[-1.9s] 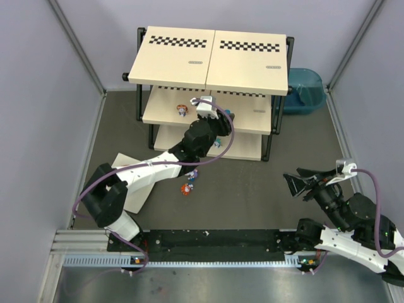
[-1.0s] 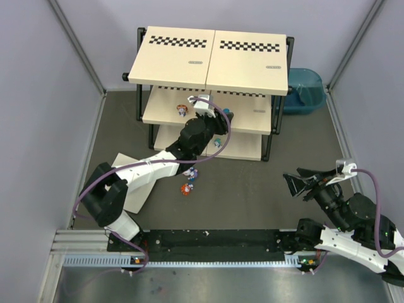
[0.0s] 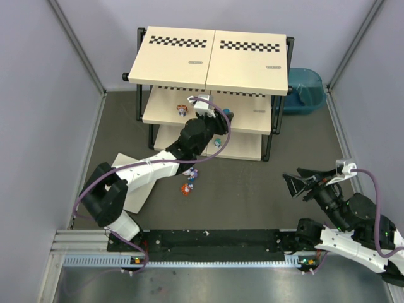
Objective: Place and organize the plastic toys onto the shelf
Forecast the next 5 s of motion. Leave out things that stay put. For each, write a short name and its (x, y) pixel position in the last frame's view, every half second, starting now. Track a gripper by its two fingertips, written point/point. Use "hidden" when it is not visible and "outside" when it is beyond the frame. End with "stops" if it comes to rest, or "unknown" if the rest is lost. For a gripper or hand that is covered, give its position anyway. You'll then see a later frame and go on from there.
robot's left gripper: (224, 113)/(231, 114) (224, 113)/(231, 114) (223, 112)/(231, 113) (222, 112)/(231, 113) (219, 112)/(230, 113) (218, 109)/(230, 111) (214, 128)/(226, 133) (169, 158)/(180, 158) (162, 174)/(175, 173) (157, 180)/(170, 178) (155, 181)/(168, 180)
robot's right gripper: (284, 172)/(298, 168) (284, 172)/(298, 168) (283, 173)/(298, 168) (283, 173)/(298, 168) (283, 173)/(298, 168) (282, 173)/(297, 168) (280, 174)/(296, 169) (248, 178)/(264, 171) (214, 186)/(228, 181) (186, 191)/(201, 187) (175, 190)/(191, 183)

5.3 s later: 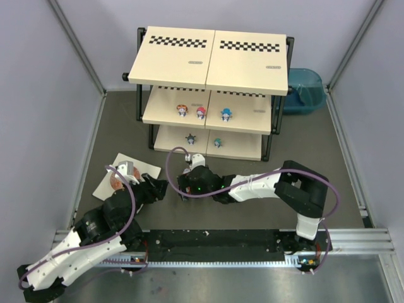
orange-maned toy figure: (187, 189) hidden hidden hidden (213, 221) (215, 223) (215, 225) (215, 225) hidden hidden (217, 205)
robot's left gripper: (154, 182)/(168, 180) (154, 182)/(167, 180) (154, 182)/(167, 180) (154, 182)/(167, 180) (155, 183)/(168, 181) (156, 184)/(168, 181) (156, 184)/(168, 182) (156, 184)/(168, 182) (156, 184)/(168, 182) (158, 181)/(170, 182) (178, 172)/(190, 195)
robot's right gripper: (179, 193)/(196, 186) (179, 192)/(192, 186) (183, 192)/(192, 188) (197, 201)/(207, 198) (199, 209)/(220, 208) (208, 210)/(220, 199) (211, 230)/(221, 215) (212, 229)/(220, 215) (212, 226)/(217, 217) (211, 211)/(217, 204) (216, 208)/(220, 203)

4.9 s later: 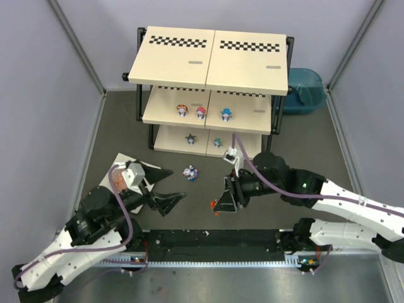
orange-maned toy figure: (216, 206) (222, 197) (224, 195) (226, 192) (227, 192) (227, 191) (227, 189) (218, 117) (209, 42) hidden hidden
robot's left gripper: (173, 172)/(186, 192) (189, 170)/(197, 198) (218, 180)/(221, 211) (225, 172)/(230, 203) (229, 176)/(232, 203) (230, 183)/(232, 198) (230, 183)/(232, 197) (196, 140)/(206, 148) (182, 24)/(197, 22) (237, 63)/(250, 64) (236, 62)/(249, 62)
robot's right gripper: (214, 208)/(219, 203) (220, 198)/(223, 195) (225, 191)/(228, 189) (225, 192)/(228, 190) (225, 191)/(227, 190) (225, 190)/(227, 189) (226, 189)/(229, 187) (255, 166)/(262, 163) (274, 174)/(286, 174) (285, 180)/(298, 180) (284, 184)/(298, 184)

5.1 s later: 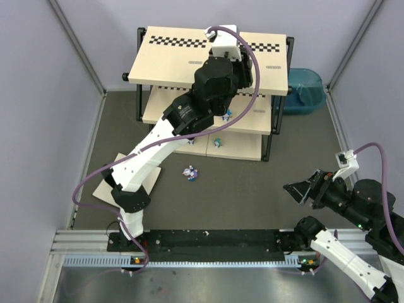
robot's left gripper: (235, 61)/(248, 61) (238, 61)/(251, 62) (234, 61)/(247, 61) (234, 61)/(247, 61) (233, 62)/(246, 61) (231, 63)/(244, 63) (230, 63)/(243, 62) (230, 63)/(243, 62) (230, 63)/(243, 62) (228, 65)/(245, 64) (225, 60)/(246, 59)

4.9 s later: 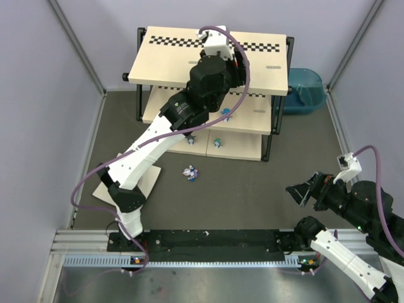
purple and blue toy figure: (193, 174) (193, 174) (193, 174) (193, 174) (193, 174) (193, 174) (192, 174) (192, 174) (198, 178) (202, 181) (206, 184)
small lavender toy figure: (187, 172) (187, 172) (187, 172) (187, 172) (187, 172) (187, 172) (187, 172) (185, 171) (165, 162) stops
robot's left gripper: (228, 63)/(246, 61) (208, 56)/(231, 56) (175, 112)/(194, 115) (159, 158)/(175, 157) (151, 168)/(167, 166) (148, 174)/(164, 170) (149, 175)/(165, 172) (149, 176)/(164, 173) (151, 177)/(166, 174) (173, 182)/(190, 184) (187, 178)/(201, 180)
robot's right gripper: (287, 186)/(305, 187) (289, 186)/(307, 187) (280, 189)/(296, 188) (243, 194)/(257, 190) (203, 183)/(215, 178) (189, 174)/(200, 170) (189, 173)/(199, 171) (192, 175)/(196, 174) (199, 178)/(199, 178) (209, 180)/(209, 180) (211, 184)/(211, 184)

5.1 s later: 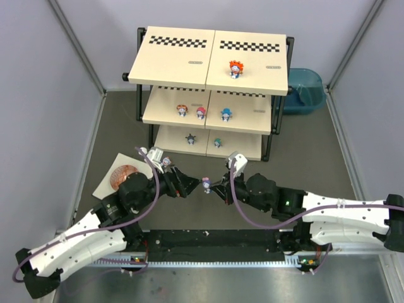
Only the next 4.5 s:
purple and blue toy figure: (206, 185) (206, 185) (206, 184) (206, 184) (206, 184) (207, 184) (208, 183) (202, 155) (199, 84) hidden
robot's left gripper: (188, 178)/(202, 180) (197, 181)/(210, 183) (193, 177)/(206, 177) (195, 177)/(207, 177) (198, 179)/(209, 179) (203, 179)/(208, 179) (204, 179)/(209, 179) (198, 149)/(204, 151) (203, 71)/(211, 74) (204, 56)/(212, 59)
robot's right gripper: (211, 185)/(211, 185) (211, 183)/(211, 183) (210, 184)/(210, 184) (210, 183)/(210, 183) (210, 183)/(210, 183) (210, 183)/(210, 183) (206, 187)/(216, 177) (243, 169)/(255, 161) (252, 172)/(266, 165) (253, 173)/(268, 165)

